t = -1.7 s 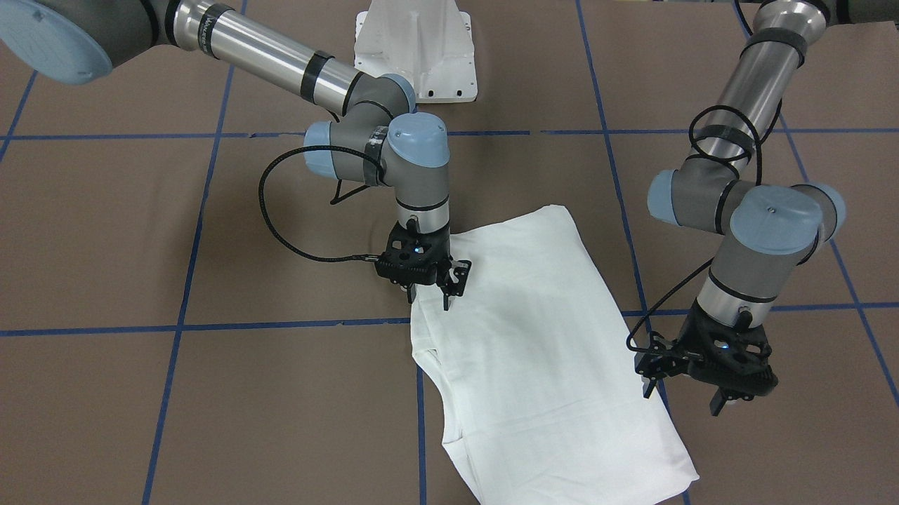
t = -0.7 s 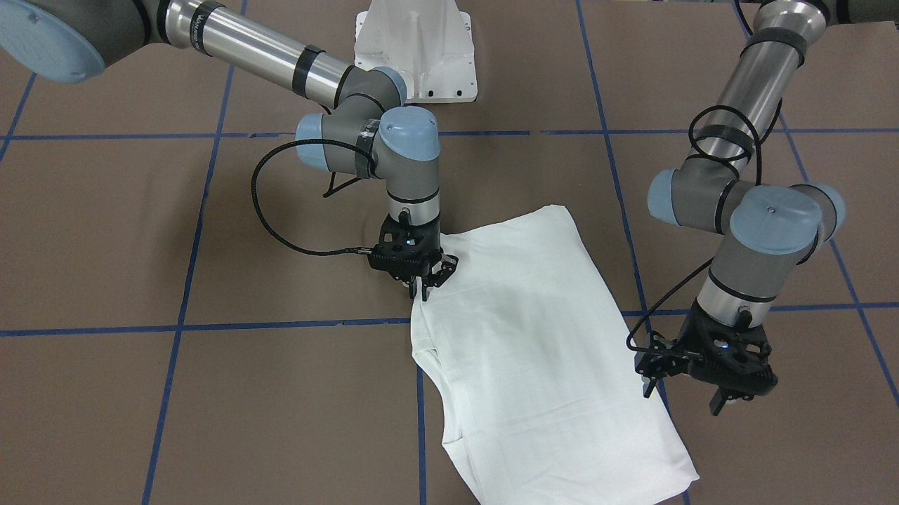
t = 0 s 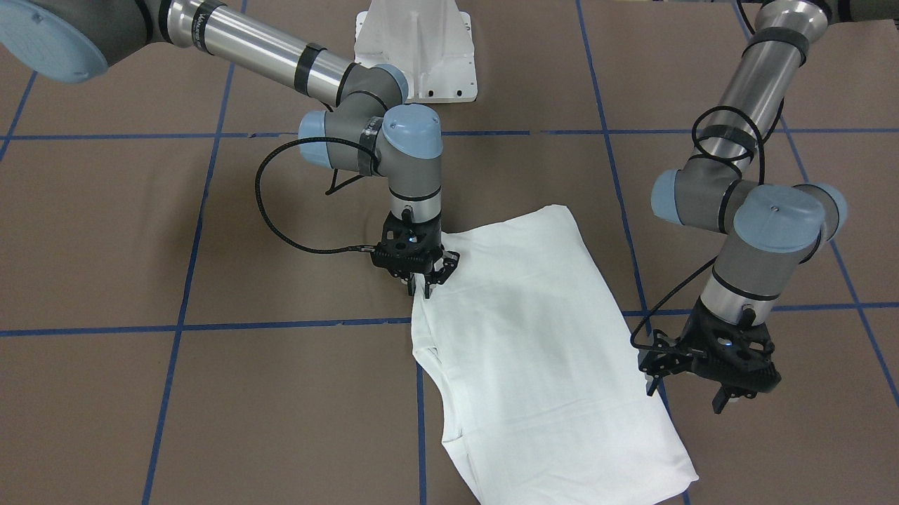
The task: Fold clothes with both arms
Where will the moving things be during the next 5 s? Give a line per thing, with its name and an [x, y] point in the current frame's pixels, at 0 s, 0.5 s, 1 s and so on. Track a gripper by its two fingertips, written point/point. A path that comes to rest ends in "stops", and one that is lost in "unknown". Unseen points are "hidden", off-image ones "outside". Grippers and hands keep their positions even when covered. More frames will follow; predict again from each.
white shirt: [541, 363] [537, 360] [500, 349] [465, 334] [455, 324] [445, 313] [440, 307] stops
robot's left gripper: [713, 409]/[651, 392] [713, 409]/[651, 392] [710, 408]/[648, 391] [694, 398]/[634, 378] [637, 306]/[585, 284] [578, 202]/[536, 183] [541, 183]/[508, 172] [527, 185]/[495, 175] [522, 185]/[494, 176] [516, 181]/[490, 172] [511, 178]/[487, 169]
robot's right gripper: [427, 296]/[411, 293] [421, 293]/[414, 292] [392, 278]/[389, 277] [353, 224]/[351, 223] [356, 204]/[353, 204] stops

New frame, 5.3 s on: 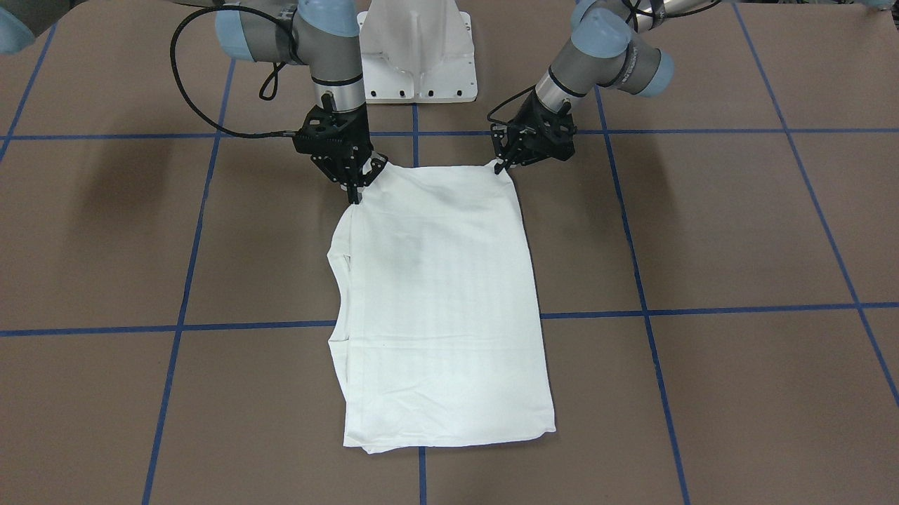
white shirt: [440, 307] [422, 290] [403, 251] [401, 217] [399, 221] [397, 241] [397, 257] [396, 272] stops
robot's left gripper: [501, 175]/[493, 172] [493, 163]/[492, 162] [484, 119]/[484, 118] [474, 71]/[474, 71] [469, 132]/[468, 131] [467, 202]/[466, 201] [462, 272]/[461, 271] [473, 309]/[470, 308] [518, 330]/[485, 321] [591, 343]/[536, 322] [596, 344]/[542, 322]
robot's right gripper: [357, 203]/[354, 203] [340, 188]/[338, 188] [334, 134]/[332, 133] [329, 115]/[326, 115] [320, 146]/[318, 146] [317, 182]/[314, 181] [310, 226]/[307, 225] [315, 286]/[312, 285] [346, 295]/[306, 286] [399, 263]/[350, 254] [415, 241]/[369, 230]

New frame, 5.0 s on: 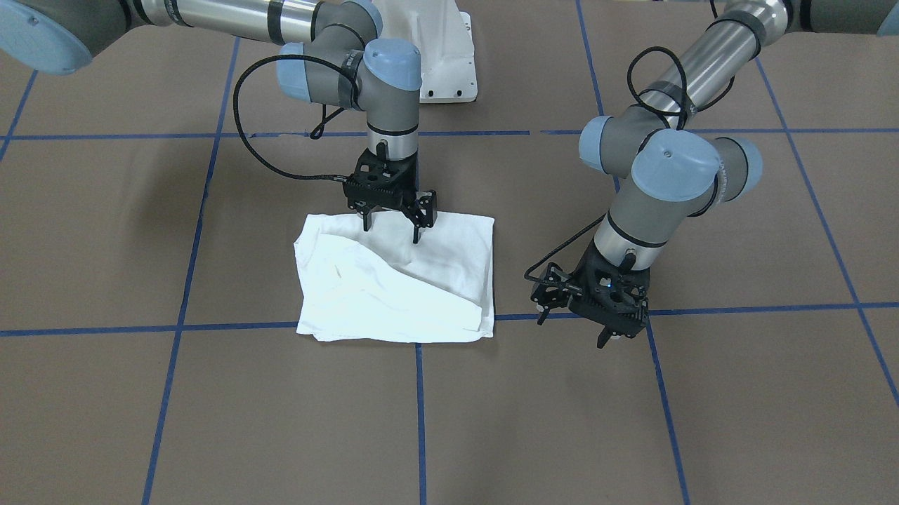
robot's left gripper: [597, 343]/[542, 322] [597, 343]/[543, 321] [597, 342]/[543, 321] [598, 339]/[543, 318] [600, 332]/[546, 310] [604, 324]/[550, 302] [601, 318]/[546, 295] [598, 315]/[544, 290] [597, 314]/[543, 289] [608, 302]/[553, 278] [714, 247]/[650, 222]
robot's right gripper: [414, 242]/[369, 231] [399, 272]/[355, 258] [372, 348]/[325, 330] [369, 381]/[317, 363] [379, 344]/[327, 331] [375, 290]/[325, 280] [361, 295]/[312, 284] [347, 354]/[298, 340] [337, 370]/[293, 358] [261, 362]/[203, 355] [66, 322]/outside

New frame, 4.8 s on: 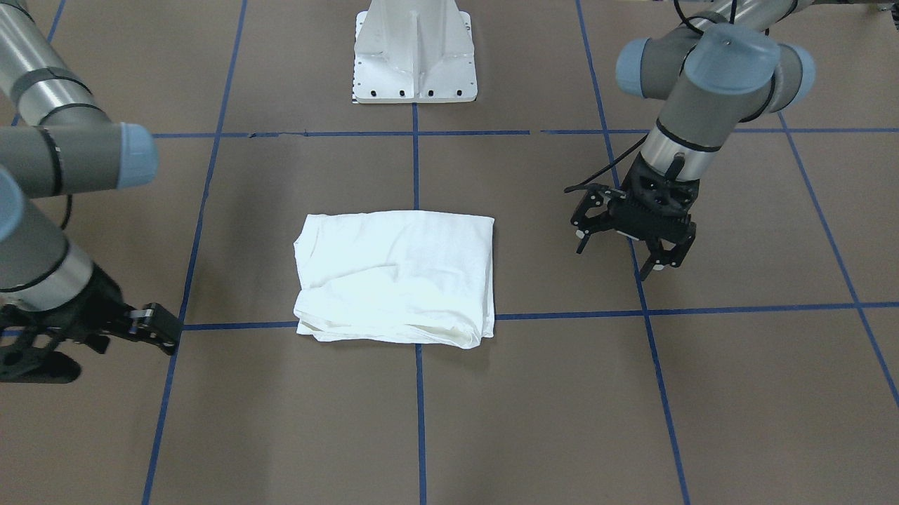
robot's left gripper: [642, 276]/[585, 251] [835, 220]/[762, 197] outside/[882, 173] outside outside stops
robot's right gripper: [166, 347]/[103, 347] outside outside outside outside outside outside outside outside stops

